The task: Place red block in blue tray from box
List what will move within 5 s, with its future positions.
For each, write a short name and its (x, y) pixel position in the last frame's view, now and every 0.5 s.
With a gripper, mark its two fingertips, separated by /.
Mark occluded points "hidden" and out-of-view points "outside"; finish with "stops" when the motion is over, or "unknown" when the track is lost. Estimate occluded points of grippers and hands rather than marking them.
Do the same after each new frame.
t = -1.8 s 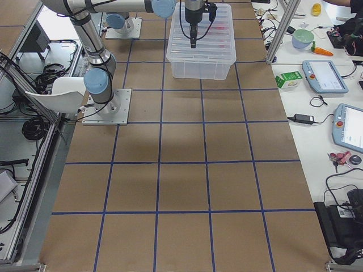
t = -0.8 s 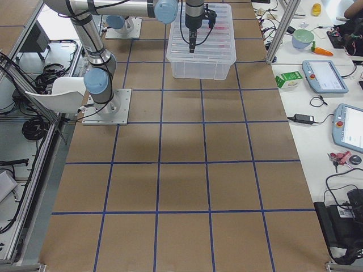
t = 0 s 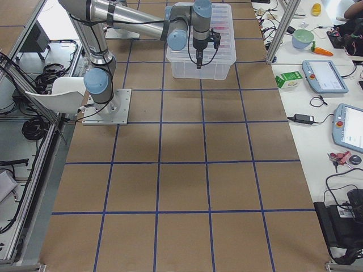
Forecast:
clear plastic box lid: (201, 32) (202, 33) (202, 34) (202, 37) (202, 42) (202, 46) (202, 49) (202, 52) stops
robot's left gripper: outside outside outside outside outside outside outside outside outside outside outside/(195, 1)
robot's right gripper: (199, 56)/(199, 68) (201, 59)/(201, 71) (201, 60)/(202, 72) (202, 65)/(203, 77) (204, 69)/(206, 81) (205, 74)/(209, 86) (205, 78)/(209, 90) (204, 82)/(209, 94) stops

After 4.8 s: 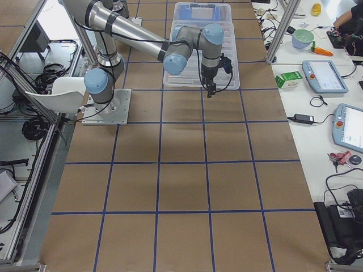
robot's left gripper: outside outside/(196, 4) (196, 2)/(196, 9) (197, 6)/(196, 14) (196, 10)/(196, 17) (197, 13)/(196, 21) (195, 18)/(195, 25) (194, 22)/(194, 29) (193, 26)/(193, 33) (194, 28)/(194, 35) (194, 29)/(194, 32)
robot's right gripper: (204, 84)/(209, 97) (204, 72)/(207, 85) (203, 64)/(204, 78) (203, 65)/(204, 78) (202, 65)/(203, 78) (202, 61)/(203, 74) stops

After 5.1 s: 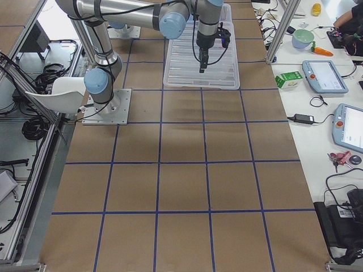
clear plastic box lid: (202, 55) (202, 55) (202, 55) (202, 55) (202, 55) (202, 53) (202, 49) (202, 46) (202, 40) (202, 37) (202, 35)
robot's left gripper: (194, 28)/(194, 31) (198, 9)/(199, 11) outside outside (203, 4)/(202, 6) (201, 9)/(201, 11) (201, 1)/(200, 6) outside outside outside outside
robot's right gripper: (201, 60)/(202, 72) (201, 58)/(202, 71) (200, 55)/(201, 67) (199, 59)/(198, 71) (197, 77)/(197, 90) (199, 88)/(198, 101) (202, 86)/(202, 98) (203, 77)/(205, 88) (204, 71)/(206, 81) (203, 66)/(205, 76) (202, 63)/(204, 73)

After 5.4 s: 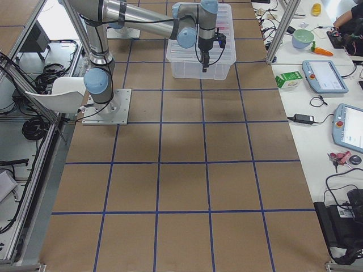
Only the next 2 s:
robot's right gripper: (203, 62)/(205, 71) (205, 50)/(207, 60) (201, 36)/(202, 46) (196, 34)/(196, 45) (196, 34)/(196, 45)

